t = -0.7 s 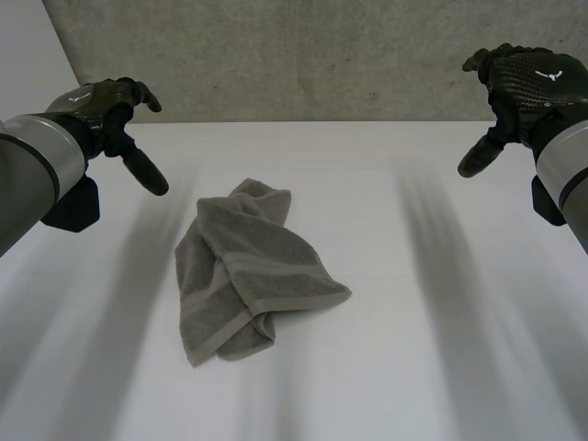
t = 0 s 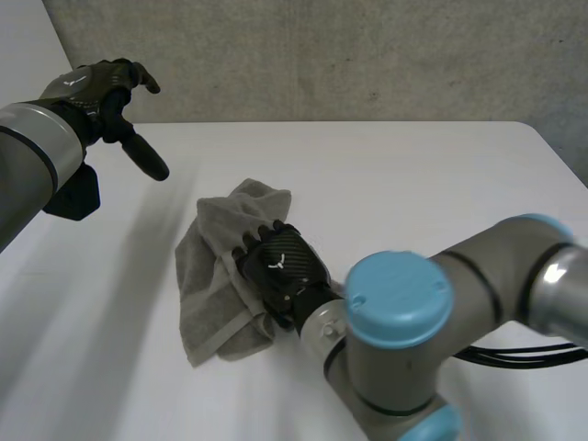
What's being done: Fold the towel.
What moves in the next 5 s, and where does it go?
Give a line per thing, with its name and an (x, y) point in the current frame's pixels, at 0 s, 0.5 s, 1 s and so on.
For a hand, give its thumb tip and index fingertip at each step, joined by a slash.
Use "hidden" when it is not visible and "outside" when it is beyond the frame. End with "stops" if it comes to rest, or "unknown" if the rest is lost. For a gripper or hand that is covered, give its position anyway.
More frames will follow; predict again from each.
grey towel: (246, 271) (324, 268) (386, 266) (386, 266) (386, 266) (384, 264) (372, 250) (369, 248) (365, 245) (361, 242) (357, 237)
left black-gloved robot hand: (163, 175)/(156, 91) (166, 180)/(160, 97) (183, 202)/(181, 122) (242, 294)/(256, 222) (256, 364)/(280, 292) (258, 326)/(270, 281) (211, 247)/(215, 233) (209, 235)/(213, 221) (205, 223)/(210, 208) (192, 205)/(198, 193) (187, 194)/(194, 182)
right black-gloved robot hand: (283, 323)/(238, 255) (443, 265)/(411, 212) (552, 235)/(529, 188) (473, 307)/(441, 232) (469, 334)/(437, 254) (469, 340)/(437, 261) (470, 338)/(439, 259) (426, 337)/(401, 268) (397, 323)/(376, 273) (428, 296)/(411, 272) (450, 273)/(434, 249)

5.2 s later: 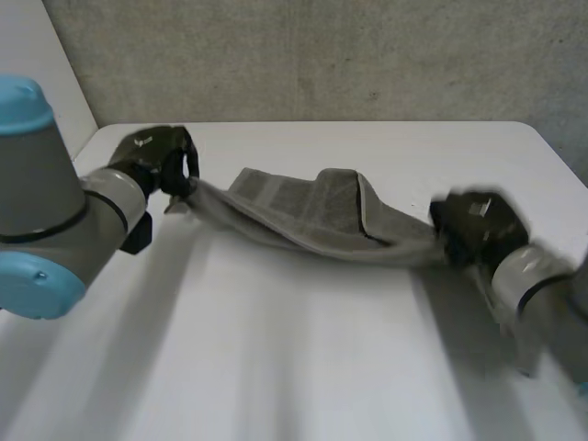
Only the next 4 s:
grey towel: (356, 234) (347, 229) (337, 224) (328, 220) (326, 221) (324, 223) (328, 221) (332, 202) (317, 138)
left black-gloved robot hand: (188, 191)/(195, 179) (182, 191)/(189, 179) (175, 190)/(184, 179) (170, 193)/(179, 182) (169, 206)/(179, 196) (169, 220)/(179, 210) (165, 218)/(176, 208) (126, 134)/(138, 123) outside
right black-gloved robot hand: (455, 259)/(438, 234) (444, 247)/(426, 226) (433, 235)/(415, 218) (429, 230)/(410, 214) (449, 247)/(432, 230) (470, 264)/(454, 246) (493, 261)/(478, 239) (519, 158)/(502, 138) outside

